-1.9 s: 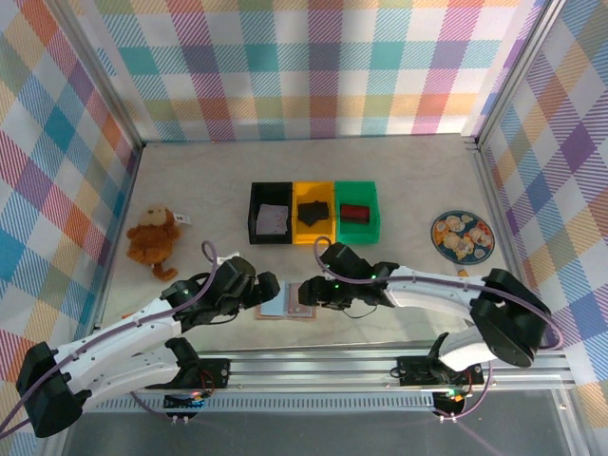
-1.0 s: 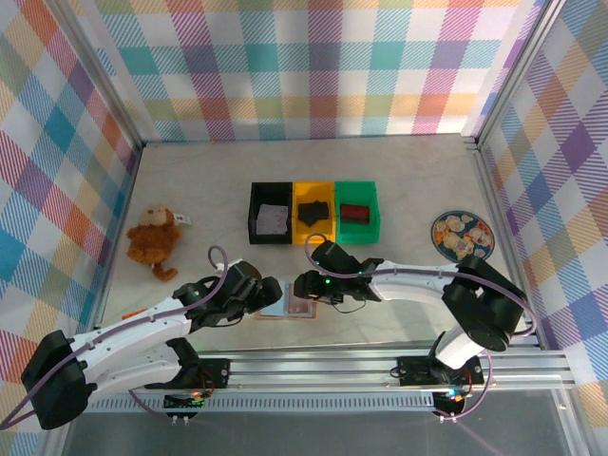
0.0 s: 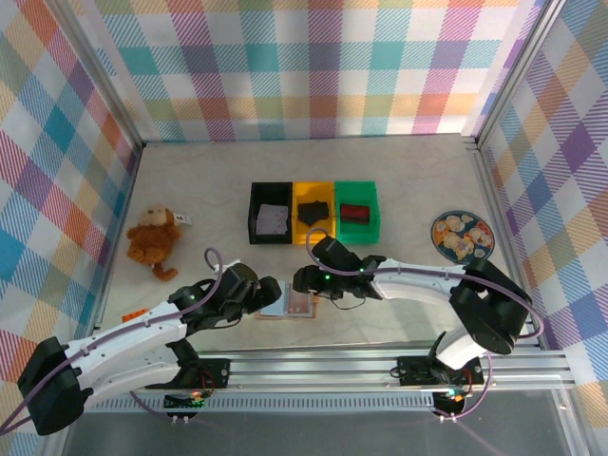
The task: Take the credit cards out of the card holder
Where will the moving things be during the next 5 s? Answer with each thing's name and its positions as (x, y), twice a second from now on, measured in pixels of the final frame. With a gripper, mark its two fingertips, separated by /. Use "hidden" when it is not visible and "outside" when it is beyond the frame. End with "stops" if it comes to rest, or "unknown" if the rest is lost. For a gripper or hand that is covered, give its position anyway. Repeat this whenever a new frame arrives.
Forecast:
red credit card: (299, 298) (297, 298) (294, 298) (285, 298) (273, 298) stops
robot's left gripper: (247, 299)/(276, 288) (247, 299)/(276, 288) (245, 302)/(274, 291) (242, 299)/(270, 288) (233, 303)/(262, 293) (233, 309)/(264, 300) (236, 311)/(268, 302) (235, 314)/(268, 306) stops
robot's right gripper: (298, 278)/(314, 282) (297, 284)/(313, 288) (291, 284)/(307, 288) (277, 278)/(292, 282) (266, 280)/(280, 285) (276, 279)/(287, 282) (282, 287)/(289, 289) (286, 292)/(292, 293) (290, 292)/(295, 293) (286, 289)/(292, 291) (284, 287)/(289, 289)

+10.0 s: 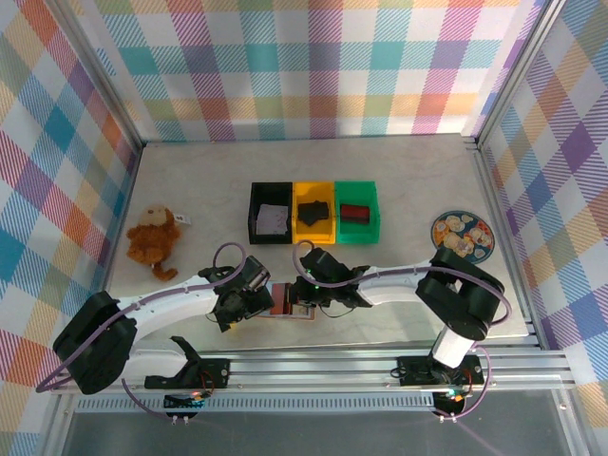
red credit card: (280, 298) (289, 298) (304, 290) (338, 253) (356, 234) (358, 234) (359, 232) (355, 223) (352, 215) stops
robot's left gripper: (237, 320)/(267, 308) (237, 320)/(267, 308) (237, 320)/(267, 308) (239, 316)/(269, 303) (253, 300)/(281, 287) (255, 286)/(283, 276) (241, 264)/(274, 260) (210, 244)/(249, 247) (196, 243)/(236, 248) stops
robot's right gripper: (291, 291)/(291, 291) (295, 291)/(296, 291) (308, 285)/(308, 285) (354, 246)/(355, 246) (366, 229)/(367, 230) (378, 228)/(379, 228) (374, 226)/(374, 227) (367, 214)/(367, 214) (368, 215)/(368, 216) (365, 214)/(365, 215) (362, 211)/(362, 212)

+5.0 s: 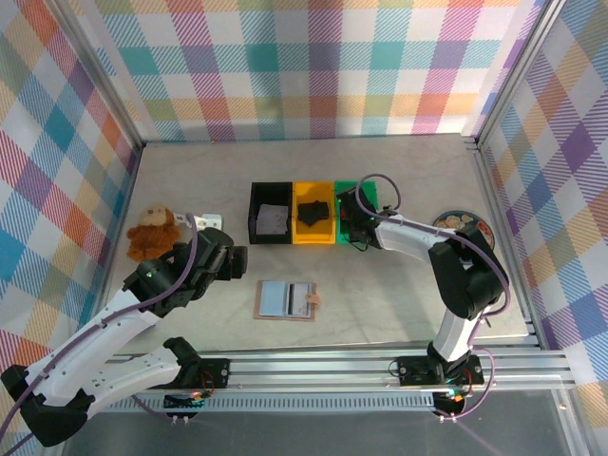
robot's left gripper: (196, 244)/(236, 249) (197, 243)/(237, 247) (197, 243)/(237, 247) (197, 243)/(237, 248) (198, 243)/(238, 248) (198, 243)/(238, 249) (198, 243)/(238, 249) (200, 244)/(240, 249) (203, 244)/(242, 250) (206, 246)/(244, 252) (210, 247)/(248, 254)
robot's right gripper: (362, 211)/(362, 212) (361, 212)/(361, 213) (361, 214)/(361, 215) (361, 215)/(361, 216) (361, 212)/(361, 217) (359, 209)/(361, 218) (357, 202)/(360, 217) (350, 175)/(361, 202) (342, 178)/(362, 204) (338, 182)/(365, 203) (325, 228)/(356, 237)

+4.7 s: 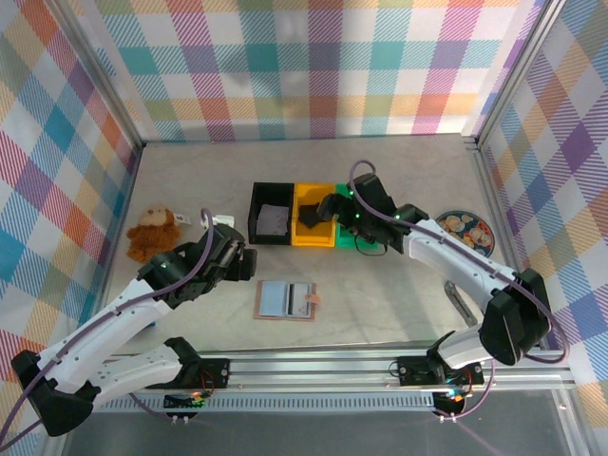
robot's left gripper: (207, 247)/(246, 254) (212, 250)/(251, 256) (225, 274)/(261, 273) (245, 287)/(275, 276) (260, 294)/(284, 280) (273, 297)/(294, 286) (280, 294)/(293, 287) (284, 295)/(294, 289) (286, 297)/(293, 294) stops
robot's right gripper: (330, 202)/(360, 217) (323, 245)/(352, 252) (306, 271)/(328, 273) (299, 286)/(316, 287) (300, 289)/(315, 291) stops

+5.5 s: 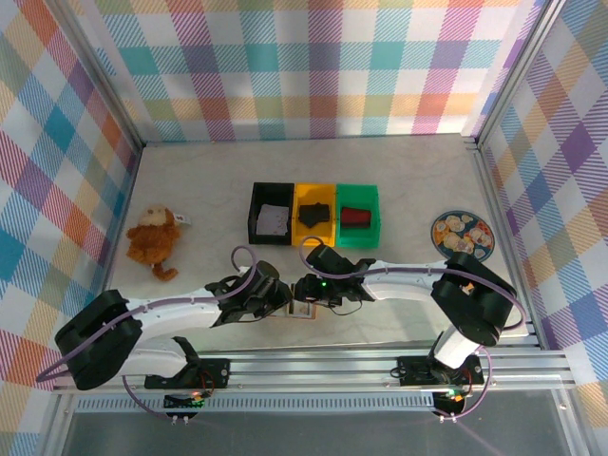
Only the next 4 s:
white credit card with black stripe: (298, 300) (298, 300) (298, 300) (298, 300) (298, 300) (298, 300) (296, 300) (291, 299) (284, 298)
robot's left gripper: (284, 297)/(291, 293) (284, 293)/(291, 290) (287, 293)/(293, 290) (288, 293)/(293, 291) (289, 296)/(293, 294) (290, 295)/(291, 295) (288, 295)/(288, 295) (281, 295)/(281, 295) (276, 293)/(276, 293)

